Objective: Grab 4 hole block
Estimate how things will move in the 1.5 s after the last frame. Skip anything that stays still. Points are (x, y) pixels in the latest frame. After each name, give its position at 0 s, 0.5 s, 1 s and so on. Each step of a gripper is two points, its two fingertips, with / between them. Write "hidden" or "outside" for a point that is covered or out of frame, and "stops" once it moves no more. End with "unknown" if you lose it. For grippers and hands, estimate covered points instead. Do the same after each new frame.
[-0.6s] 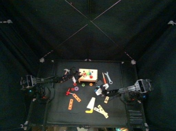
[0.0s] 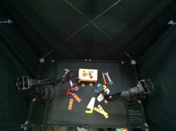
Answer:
robot's left gripper: (79, 75)/(81, 80) (78, 83)/(78, 89) stops
robot's right gripper: (96, 95)/(99, 91) (97, 110)/(99, 106) (98, 110)/(102, 106) (98, 111)/(102, 106)

